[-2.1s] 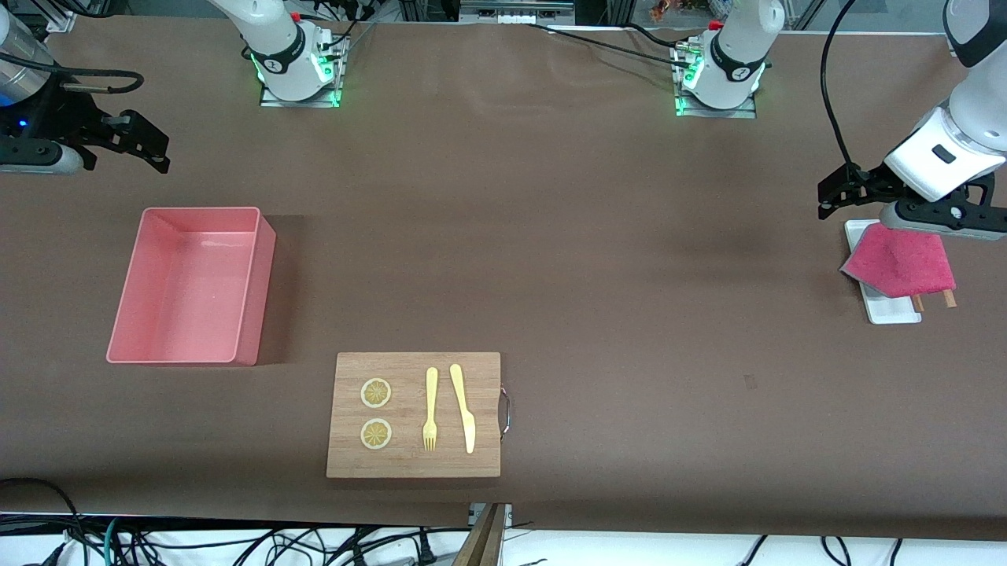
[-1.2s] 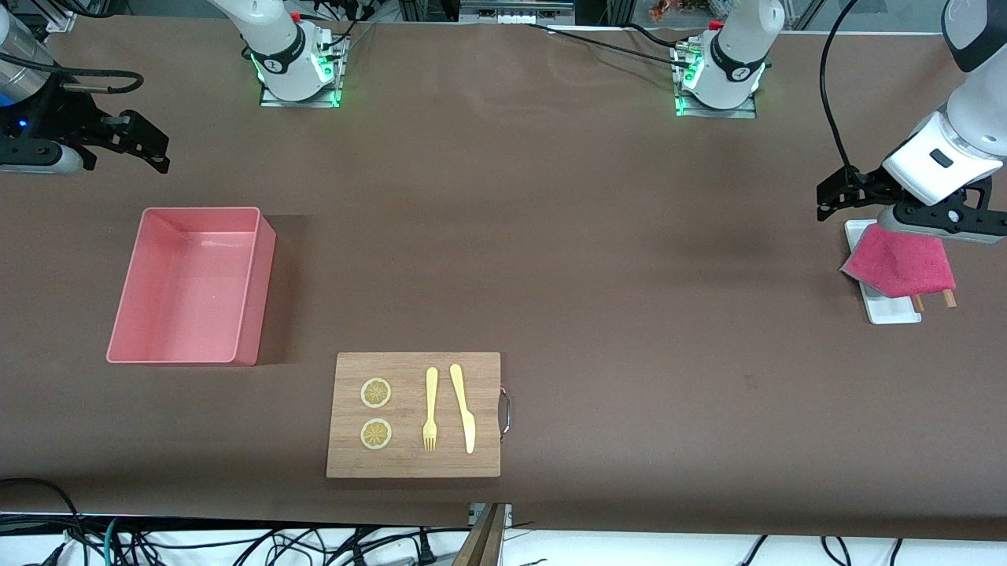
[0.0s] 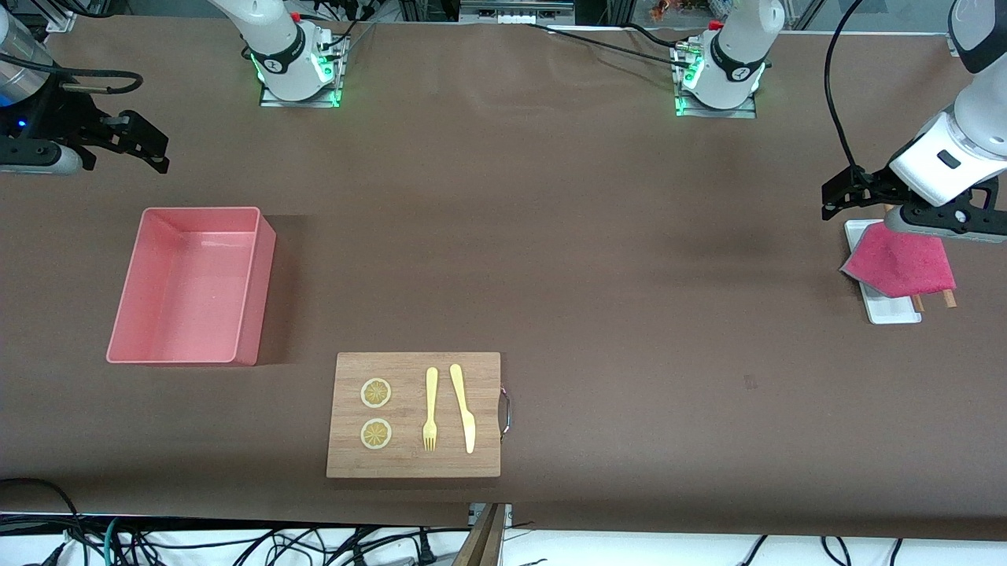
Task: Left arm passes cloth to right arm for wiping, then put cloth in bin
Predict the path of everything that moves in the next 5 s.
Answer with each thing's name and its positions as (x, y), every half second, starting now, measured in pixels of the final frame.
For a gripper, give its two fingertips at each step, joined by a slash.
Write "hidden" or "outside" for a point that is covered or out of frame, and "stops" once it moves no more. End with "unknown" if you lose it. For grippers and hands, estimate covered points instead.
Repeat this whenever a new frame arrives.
pink cloth: (898, 259) (898, 259) (898, 259) (898, 259) (895, 258) (896, 258) (896, 258) (890, 261) (850, 266) (730, 262) (610, 257)
robot's left gripper: (826, 214)/(889, 221) (844, 209)/(906, 218) (892, 226)/(949, 250) (931, 256)/(973, 293) (926, 269)/(950, 311) (920, 266)/(939, 306) (923, 275)/(927, 286) (935, 272)/(936, 274) (886, 241)/(887, 243) (782, 234)/(783, 235) (639, 238)/(640, 239)
robot's right gripper: (96, 165)/(163, 168) (96, 165)/(163, 168) (97, 166)/(164, 169) (118, 179)/(182, 182) (162, 154)/(228, 144) (150, 101)/(218, 83) (205, 160)/(255, 124) (267, 207)/(293, 158) (314, 234)/(323, 182) (365, 250)/(367, 199) (406, 257)/(411, 206)

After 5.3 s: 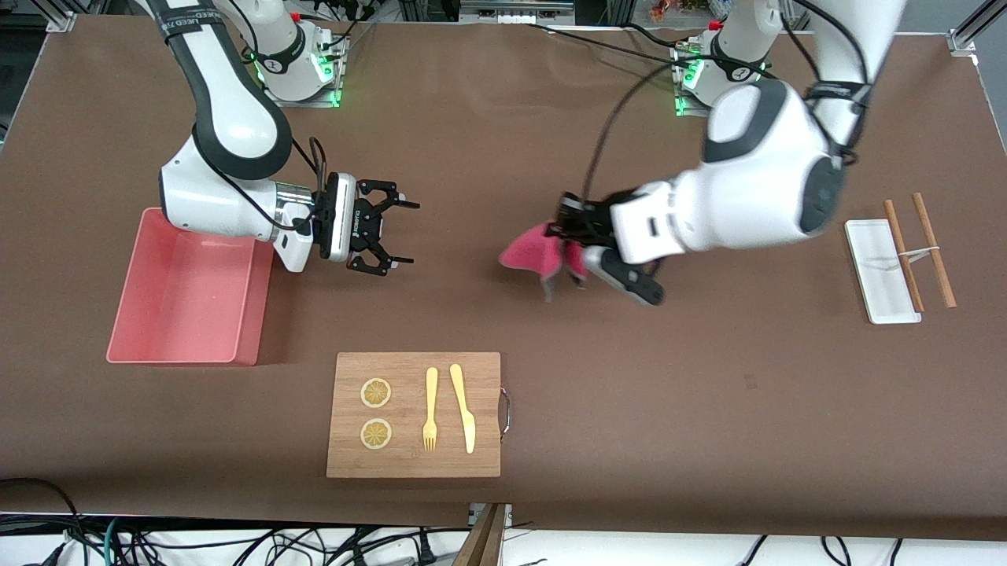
pink cloth: (540, 255) (456, 247) (437, 244) (433, 245) (397, 253) (360, 254) (338, 253) (320, 256) (345, 269) (397, 272) (461, 267)
robot's left gripper: (546, 230)/(547, 231) (421, 209)/(422, 210) (414, 219)/(415, 219) (414, 220)/(417, 221) (456, 231)/(493, 240) (580, 254)/(632, 268) (709, 242)/(772, 248) (794, 202)/(857, 206) (790, 196)/(853, 201) stops
robot's right gripper: (412, 259)/(418, 209) (436, 253)/(444, 202) (445, 247)/(451, 216) (445, 238)/(446, 235) (403, 260)/(404, 258) (362, 250)/(363, 248) (328, 246)/(329, 245) (319, 251)/(321, 250) (339, 269)/(340, 269) (392, 271)/(394, 271) (467, 264)/(468, 264)

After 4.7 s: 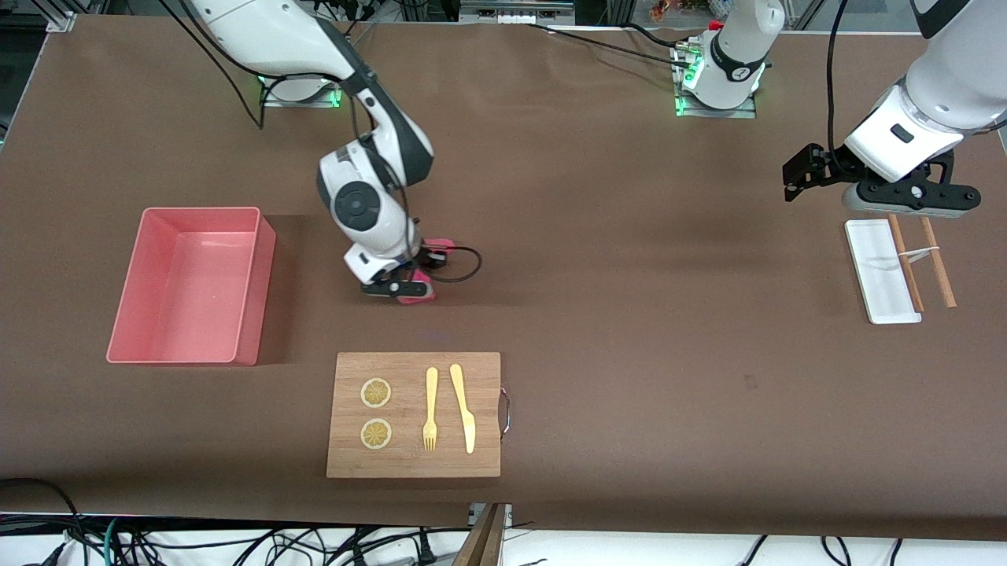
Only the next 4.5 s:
pink cloth: (422, 272) (474, 265) (457, 269) (396, 280) (334, 291) (267, 275) (198, 258) (214, 275) stops
robot's right gripper: (425, 269)/(426, 269) (486, 262)/(488, 262) (472, 265)/(473, 266) (407, 283)/(408, 283) (332, 293)/(333, 292) (278, 276)/(280, 275) (173, 239)/(180, 237) (145, 244)/(186, 234) (92, 173)/(153, 166) unknown

